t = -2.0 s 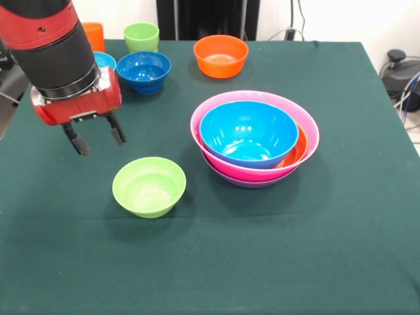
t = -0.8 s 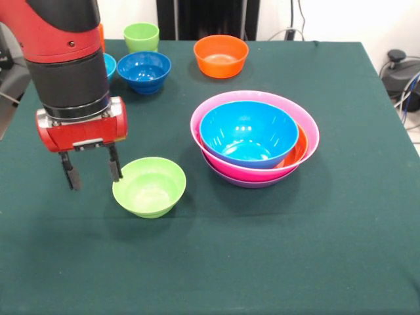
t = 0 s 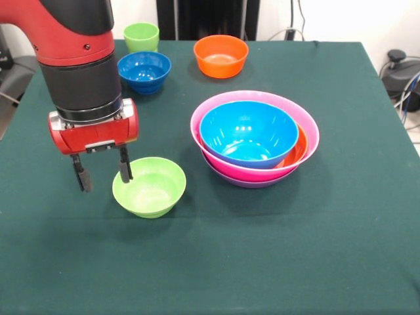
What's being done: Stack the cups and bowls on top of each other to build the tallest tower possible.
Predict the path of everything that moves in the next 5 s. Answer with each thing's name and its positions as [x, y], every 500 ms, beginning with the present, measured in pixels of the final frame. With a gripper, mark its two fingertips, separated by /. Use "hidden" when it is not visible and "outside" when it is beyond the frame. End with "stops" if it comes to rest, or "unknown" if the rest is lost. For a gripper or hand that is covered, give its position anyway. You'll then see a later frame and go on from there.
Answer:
light green bowl: [149, 187] [149, 187] [157, 185] [166, 184] [167, 186] [174, 189] [176, 187] [172, 137] [157, 86] [156, 48] [198, 26]
gripper: [126, 181]/[96, 188] [134, 185]/[106, 192] [154, 190]/[128, 198] [169, 195]/[145, 203] [167, 198]/[145, 205] [154, 202]/[152, 202] [154, 201]/[152, 202] [153, 162]/[152, 162] [130, 100]/[129, 100] [122, 60]/[121, 60] [178, 29]/[178, 29]

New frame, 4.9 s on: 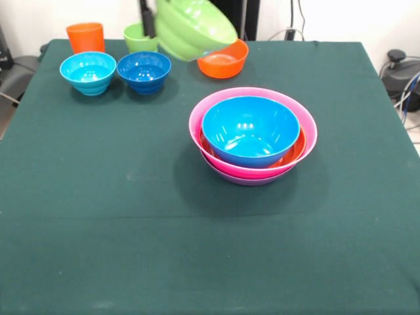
light green bowl: [194, 26] [217, 26] [194, 43] [196, 43] [209, 43] [207, 48] [202, 72] [212, 79] [240, 79] [258, 78] [270, 76]
gripper: [168, 33]/[167, 33] [187, 33]/[187, 33] [164, 52]/[164, 52] [166, 51]/[166, 51] [184, 48]/[184, 48] [178, 51]/[178, 51] [177, 76]/[176, 76] [187, 82]/[186, 82] [212, 83]/[211, 83] [233, 82]/[232, 82] [243, 81]/[242, 81]

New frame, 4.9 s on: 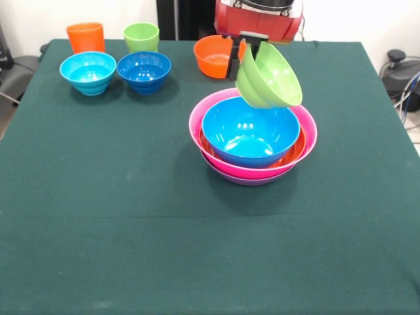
light green bowl: [268, 76] [278, 75] [274, 74] [271, 73] [270, 74] [269, 74] [268, 73] [247, 115] [237, 131] stops
gripper: [240, 81]/[240, 81] [252, 80]/[251, 80] [247, 78]/[246, 78] [244, 78]/[244, 78] [244, 79]/[244, 78] [243, 78]/[242, 78] [241, 78]/[241, 78] [255, 81]/[227, 75] [257, 81]/[229, 75] [257, 81]/[229, 75] [253, 59]/[223, 54]

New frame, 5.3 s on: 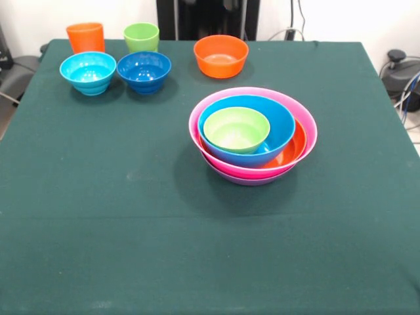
gripper: [227, 7]/[196, 3] outside [196, 2]/outside [206, 39]/[167, 36] [210, 74]/[172, 80] [210, 89]/[173, 99] [188, 71]/[154, 83] [196, 34]/[164, 47] [212, 3]/[179, 17] [219, 3]/[187, 17] [222, 18]/[190, 26]

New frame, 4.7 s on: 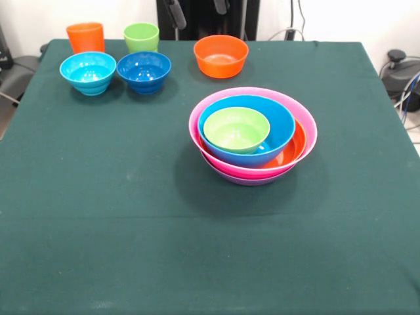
gripper: [221, 11]/[190, 23] [218, 14]/[185, 20] [212, 1]/[181, 5] [215, 22]/[185, 26] [219, 41]/[190, 45] [222, 36]/[193, 39] [223, 37]/[194, 41] [224, 38]/[196, 42] [219, 38]/[190, 41] stops

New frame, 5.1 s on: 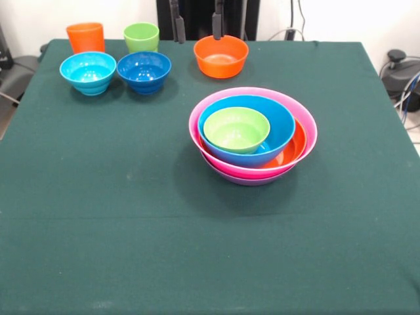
gripper: [217, 38]/[189, 41] [217, 38]/[189, 41] [211, 40]/[182, 42] [212, 43]/[184, 46] [214, 45]/[186, 48] [212, 58]/[185, 61] [210, 59]/[183, 62] [198, 44]/[172, 47] [214, 23]/[188, 25] [239, 15]/[212, 17] [240, 31]/[213, 31]

